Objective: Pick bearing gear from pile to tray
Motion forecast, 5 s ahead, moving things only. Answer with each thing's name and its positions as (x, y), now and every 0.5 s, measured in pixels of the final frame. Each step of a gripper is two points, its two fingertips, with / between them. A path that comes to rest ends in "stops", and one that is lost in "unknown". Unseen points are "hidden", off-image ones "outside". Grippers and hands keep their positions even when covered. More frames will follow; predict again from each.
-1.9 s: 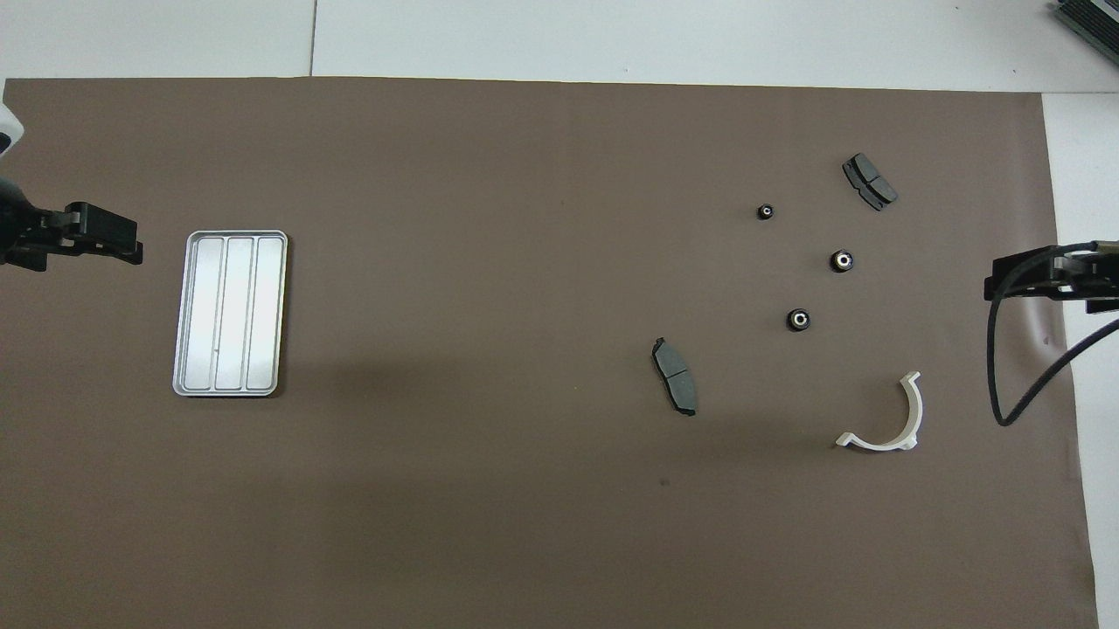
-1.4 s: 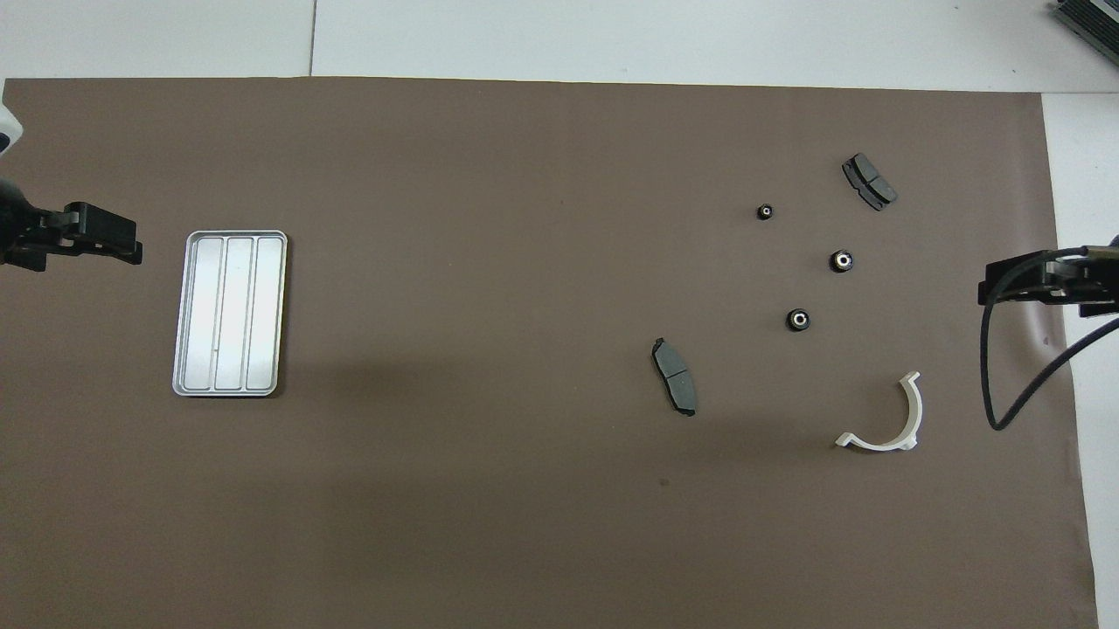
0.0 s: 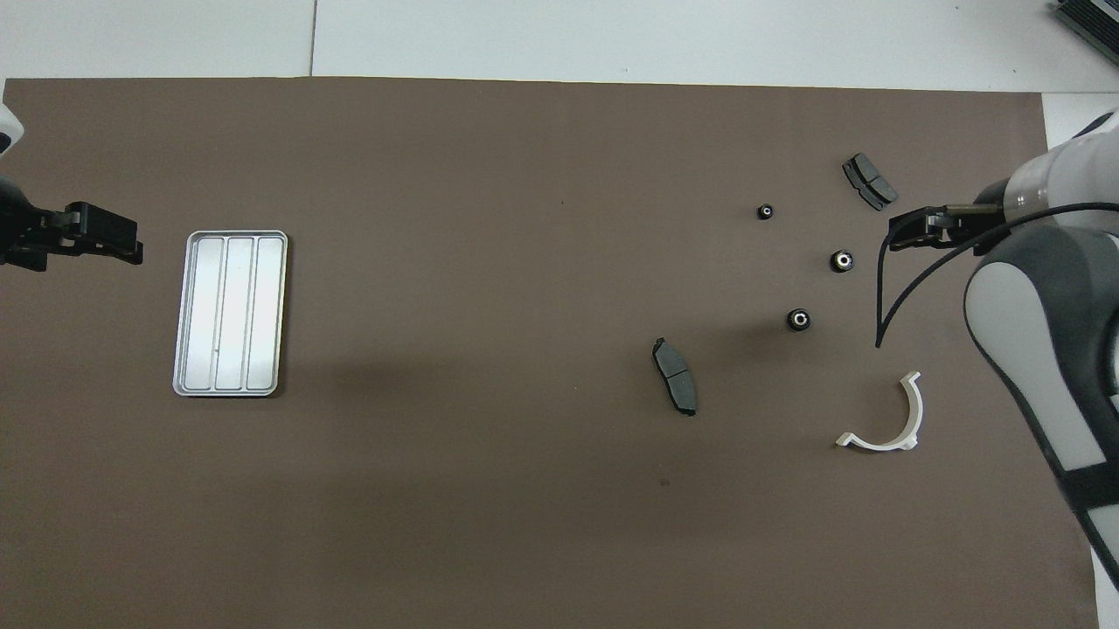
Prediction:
robot's right gripper: (956, 237)/(880, 234) (855, 214)/(791, 216) (800, 212)/(743, 217) (799, 208)/(742, 212) (787, 213)/(745, 216) (781, 213)/(748, 215) (781, 213)/(750, 215) (774, 211)/(760, 212) (766, 199)/(751, 198) (641, 232)/(625, 228) (550, 277)/(535, 273)

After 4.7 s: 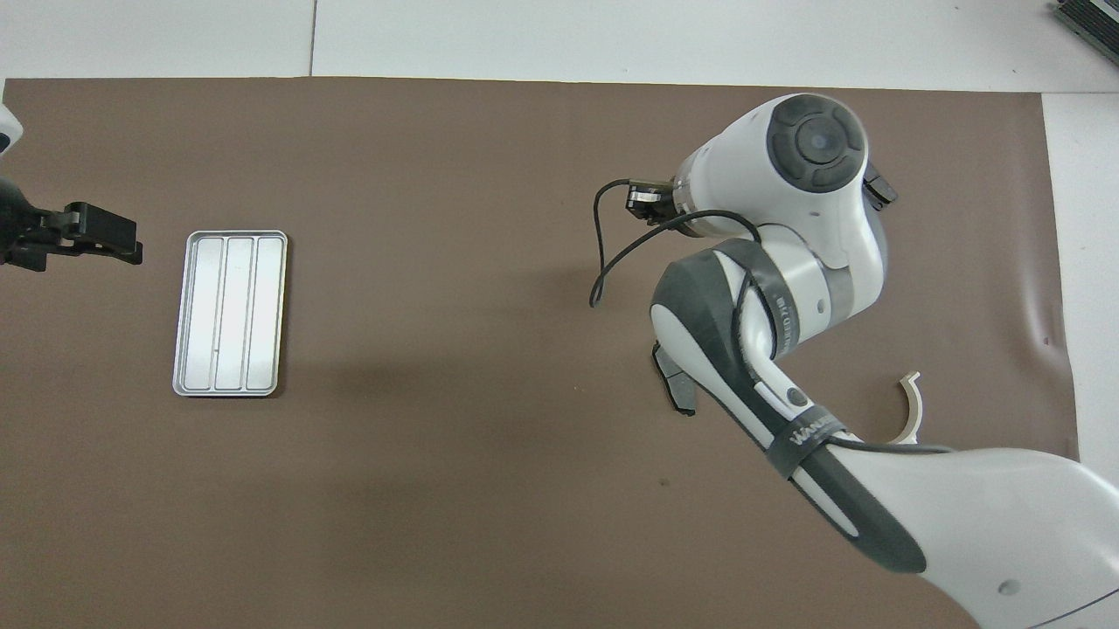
robot's left gripper: (130, 252)/(38, 259) (136, 252)/(44, 258) (152, 245)/(60, 249) (227, 238)/(140, 242) (388, 238)/(311, 241) (511, 239)/(443, 244) (547, 247)/(485, 251) (558, 278)/(498, 279) (559, 288)/(501, 290) (541, 290)/(516, 290) (535, 289)/(520, 290)
robot's right gripper: (585, 258)/(569, 253) (537, 288)/(522, 283) (543, 303)/(519, 296) (592, 277)/(532, 259) (753, 211)/(683, 204) (858, 208)/(791, 213) (874, 248)/(817, 261) (874, 257)/(820, 268) (863, 257)/(827, 265) (852, 257)/(831, 261) (840, 252)/(819, 255)

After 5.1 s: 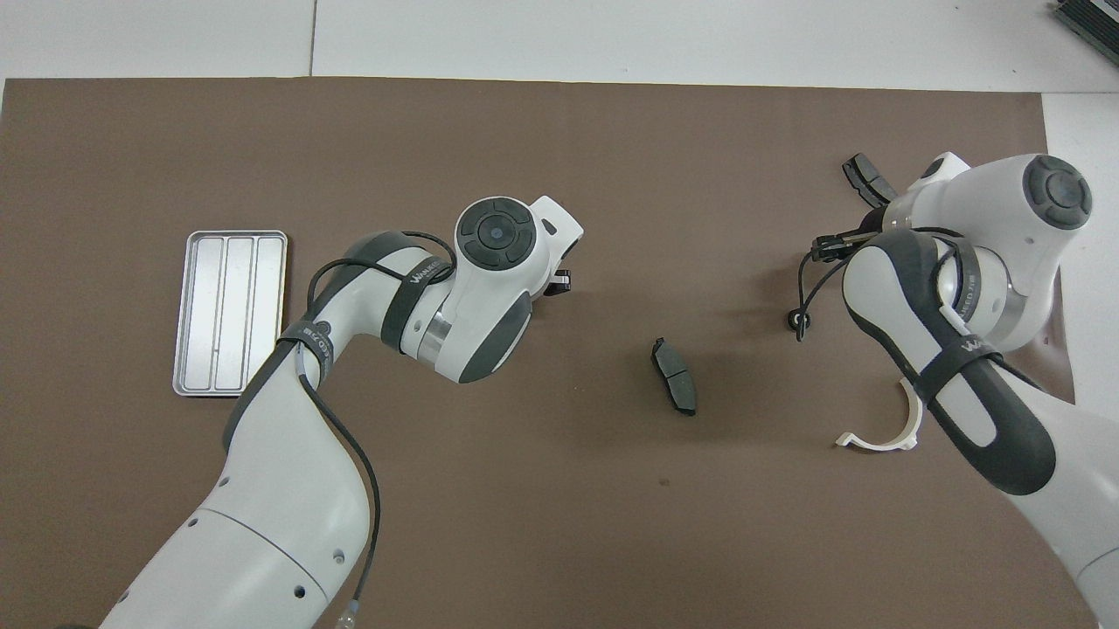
small black bearing gear: hidden (399, 217) (267, 254) (255, 278) (252, 280) (252, 280) hidden (252, 280) stops
black bearing gear with silver hub: (831, 246) hidden hidden hidden hidden hidden (535, 287) (535, 287) hidden hidden hidden
robot's left gripper: (530, 287)/(516, 287) (386, 225)/(369, 226) (264, 254)/(249, 253) (267, 272)/(232, 268) (290, 246)/(226, 240) (389, 233)/(325, 240) (502, 236)/(438, 245) (546, 239)/(483, 244) (565, 268)/(505, 269) (562, 286)/(512, 286) (557, 286)/(521, 285)
robot's right gripper: (837, 249)/(816, 251) (764, 241)/(741, 239) (619, 267)/(596, 257) (549, 291)/(528, 281) (549, 289)/(527, 280) (592, 278)/(535, 259) (720, 235)/(653, 226) (819, 252)/(756, 263) (833, 302)/(777, 320) (832, 319)/(781, 339) (825, 320)/(785, 335)

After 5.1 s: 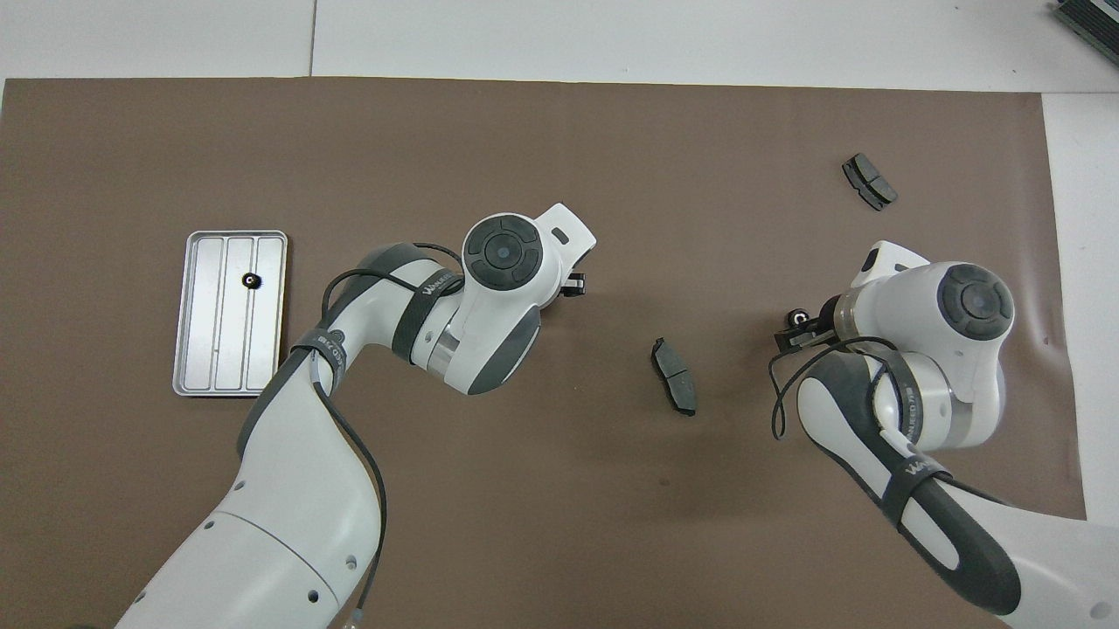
black bearing gear with silver hub: hidden hidden hidden (276, 224) (240, 299) (227, 346) (227, 346) hidden (227, 346) stops
black bearing gear with silver hub: (797, 320) (799, 316) (795, 293) (790, 262) hidden hidden hidden (551, 295) (551, 295) (551, 295) hidden
robot's left gripper: (553, 286)/(523, 285) (548, 287)/(526, 286) (421, 219)/(398, 222) (238, 245)/(214, 243) (237, 324)/(213, 320) (250, 322)/(188, 311) (322, 269)/(255, 268) (433, 228)/(366, 234) (539, 244)/(475, 246) (569, 262)/(507, 257) (579, 285)/(524, 278)
robot's right gripper: (824, 320)/(785, 335) (817, 322)/(793, 330) (811, 311)/(795, 316) (763, 266)/(744, 267) (616, 284)/(598, 278) (564, 307)/(548, 300) (565, 306)/(538, 297) (635, 272)/(576, 253) (779, 227)/(711, 217) (912, 228)/(836, 217) (1051, 275)/(961, 265)

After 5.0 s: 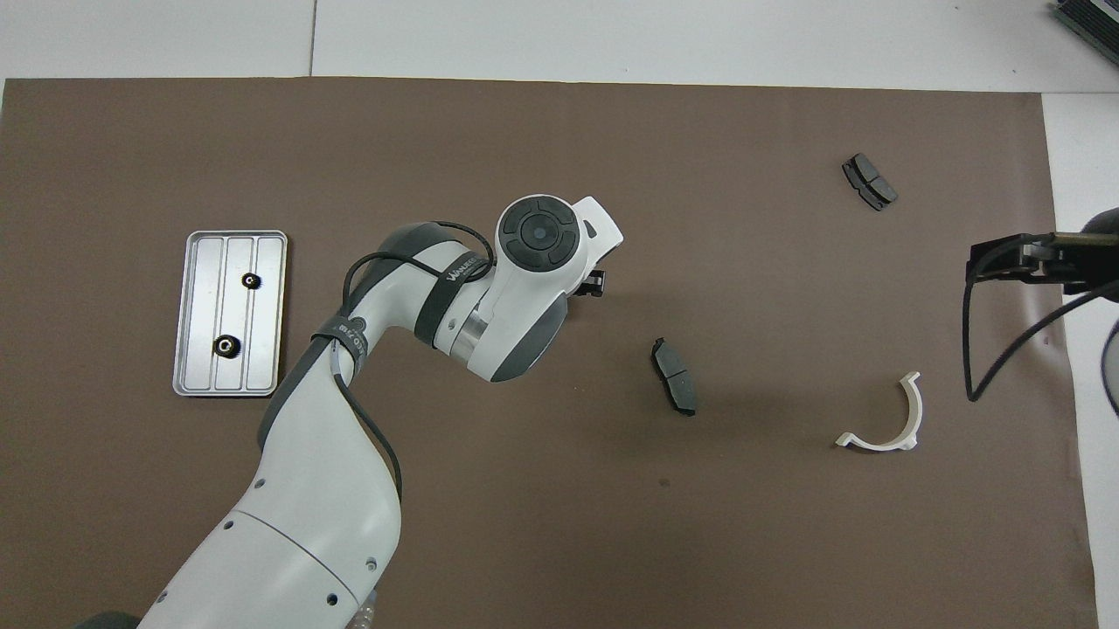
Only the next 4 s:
black bearing gear with silver hub: hidden hidden hidden hidden hidden (346, 225) (215, 288) stops
robot's left gripper: (579, 285)/(523, 278) (571, 289)/(525, 283) (562, 290)/(534, 287) (556, 289)/(535, 286) (427, 226)/(404, 227) (263, 258)/(239, 258) (218, 286)/(194, 286) (227, 278)/(167, 276) (156, 253)/(73, 248)
robot's right gripper: (1059, 278)/(968, 268) (1096, 297)/(999, 288) (1091, 305)/(998, 292) stops

